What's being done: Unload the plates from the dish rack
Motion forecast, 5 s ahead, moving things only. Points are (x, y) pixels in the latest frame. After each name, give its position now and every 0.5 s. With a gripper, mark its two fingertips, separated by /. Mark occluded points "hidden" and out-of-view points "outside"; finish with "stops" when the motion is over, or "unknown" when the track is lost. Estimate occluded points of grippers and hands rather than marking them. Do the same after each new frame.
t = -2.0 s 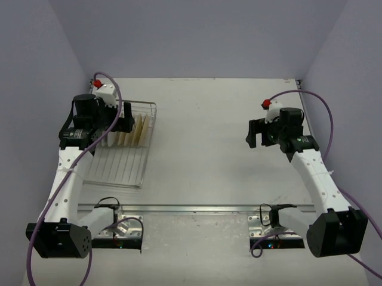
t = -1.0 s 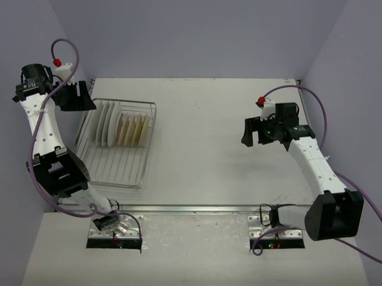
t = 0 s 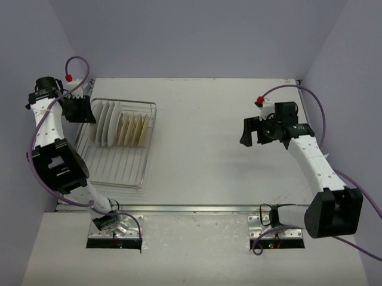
white plate with green and red rim: (95, 122) (95, 122) (114, 109) (134, 97) (167, 102) (193, 123) (198, 124) (206, 118) (213, 105) (210, 110) (204, 105)
robot's left gripper: (90, 121)/(95, 121) (99, 123)/(99, 123) (96, 110)/(96, 110) (87, 85)/(87, 85) (155, 113)/(155, 113) (184, 134)/(184, 135) (185, 136)/(185, 136) (182, 120)/(178, 139) (102, 69)/(126, 82) (95, 95)/(117, 98) (93, 104)/(113, 105)
robot's right gripper: (241, 141)/(258, 137) (241, 141)/(258, 138) (239, 142)/(256, 138) (238, 132)/(255, 129) (232, 113)/(246, 113) (223, 113)/(232, 118) (214, 125)/(215, 125) (228, 117)/(228, 117) (229, 105)/(229, 105) (224, 112)/(224, 112) (216, 105)/(219, 108)

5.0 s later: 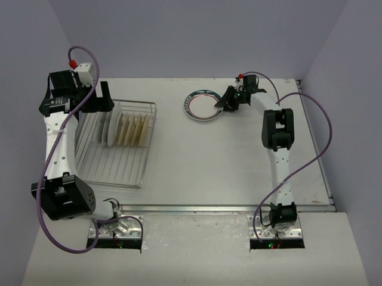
white plate with orange sunburst: (101, 123) (101, 123) (101, 123) (97, 112) (80, 75) (144, 99) (164, 112) (172, 112) (208, 103) (204, 105) (202, 106)
robot's left gripper: (92, 104)/(114, 105) (100, 112)/(105, 113) (100, 118)/(105, 118) (104, 116)/(104, 116) (83, 73)/(83, 73) (144, 116)/(144, 116) (161, 129)/(161, 130) (162, 114)/(159, 135) (127, 84)/(147, 102) (108, 104)/(132, 113) (99, 117)/(107, 118)
robot's right gripper: (216, 106)/(219, 108) (216, 100)/(225, 106) (220, 85)/(231, 91) (217, 90)/(228, 96) (213, 88)/(223, 94) (209, 86)/(218, 94) (181, 109)/(189, 112) (191, 113)/(191, 113) (223, 105)/(223, 105) (213, 101)/(222, 108) (209, 104)/(223, 107)

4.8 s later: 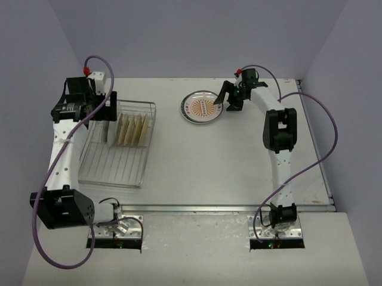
white plate with lettered green rim: (107, 124) (107, 123) (107, 122) (106, 105) (108, 77) (146, 109) (160, 120) (176, 116) (200, 105) stops
robot's left gripper: (95, 112)/(116, 115) (103, 118)/(108, 119) (108, 119)/(110, 120) (109, 106)/(109, 106) (113, 86)/(113, 86) (142, 126)/(142, 126) (154, 136)/(154, 136) (159, 128)/(152, 140) (134, 76)/(149, 98) (116, 86)/(138, 102) (108, 101)/(124, 107)
robot's right gripper: (214, 103)/(225, 109) (206, 98)/(221, 100) (210, 93)/(226, 94) (208, 90)/(224, 92) (203, 87)/(215, 92) (192, 98)/(200, 104) (181, 119)/(184, 119) (185, 120)/(185, 120) (220, 101)/(220, 101) (218, 103)/(218, 103) (216, 97)/(229, 104)

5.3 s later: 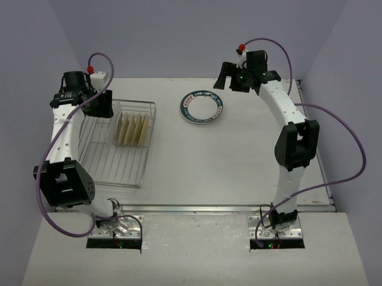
white plate with green and red rim: (114, 124) (113, 123) (117, 102) (133, 95) (157, 121) (166, 127) (185, 111) (204, 97) (203, 104) (201, 105) (201, 105)
robot's left gripper: (104, 112)/(114, 114) (116, 119)/(117, 119) (104, 77)/(104, 77) (147, 131)/(147, 132) (156, 142)/(156, 142) (161, 140)/(160, 141) (153, 109)/(156, 129) (124, 84)/(147, 98) (110, 108)/(133, 113) (118, 118)/(123, 119) (118, 124)/(121, 124)
robot's right gripper: (215, 86)/(232, 88) (215, 94)/(231, 96) (213, 95)/(229, 97) (205, 89)/(216, 94) (188, 113)/(198, 118) (187, 125)/(187, 125) (214, 98)/(214, 98) (219, 99)/(219, 99) (213, 98)/(225, 104) (218, 87)/(234, 91) (216, 98)/(231, 100)

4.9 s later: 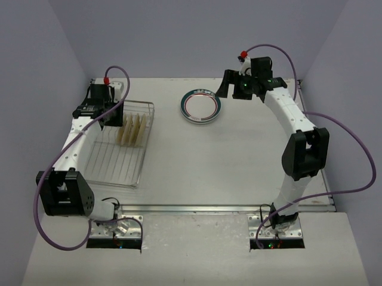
small beige plate: (121, 129) (121, 129) (123, 127) (121, 111) (138, 102) (166, 129) (169, 134) (171, 130) (219, 102) (235, 100) (238, 104)
robot's left gripper: (118, 122)/(122, 122) (123, 126)/(123, 126) (127, 124)/(128, 124) (126, 111)/(126, 111) (151, 107)/(151, 107) (165, 146)/(165, 146) (169, 146)/(169, 146) (172, 144)/(172, 144) (158, 104)/(169, 126) (137, 98)/(157, 111) (134, 99)/(155, 110)
robot's right gripper: (217, 94)/(232, 96) (215, 101)/(231, 103) (215, 103)/(231, 105) (215, 103)/(230, 106) (211, 99)/(224, 103) (192, 124)/(203, 127) (186, 135)/(190, 136) (184, 133)/(185, 134) (220, 108)/(220, 108) (246, 105)/(246, 105) (250, 111)/(250, 111)

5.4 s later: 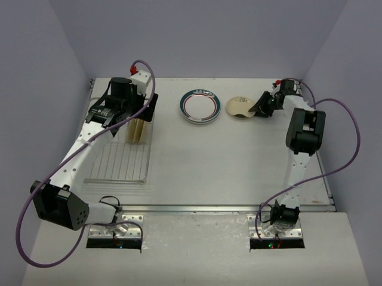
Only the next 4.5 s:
small beige plate: (131, 127) (131, 127) (131, 127) (131, 126) (131, 108) (157, 127) (167, 134) (168, 132) (205, 110) (236, 100)
robot's left gripper: (130, 101)/(151, 111) (121, 104)/(139, 110) (126, 118)/(132, 119) (133, 124)/(134, 124) (132, 102)/(132, 102) (161, 114)/(161, 114) (163, 150)/(163, 150) (163, 147)/(163, 147) (152, 119)/(157, 141) (139, 111)/(159, 124)
robot's right gripper: (250, 111)/(253, 113) (251, 107)/(260, 114) (256, 84)/(271, 91) (251, 89)/(267, 94) (247, 90)/(262, 95) (228, 90)/(242, 96) (186, 123)/(196, 124) (182, 133)/(183, 133) (213, 111)/(213, 111) (251, 101)/(251, 101)

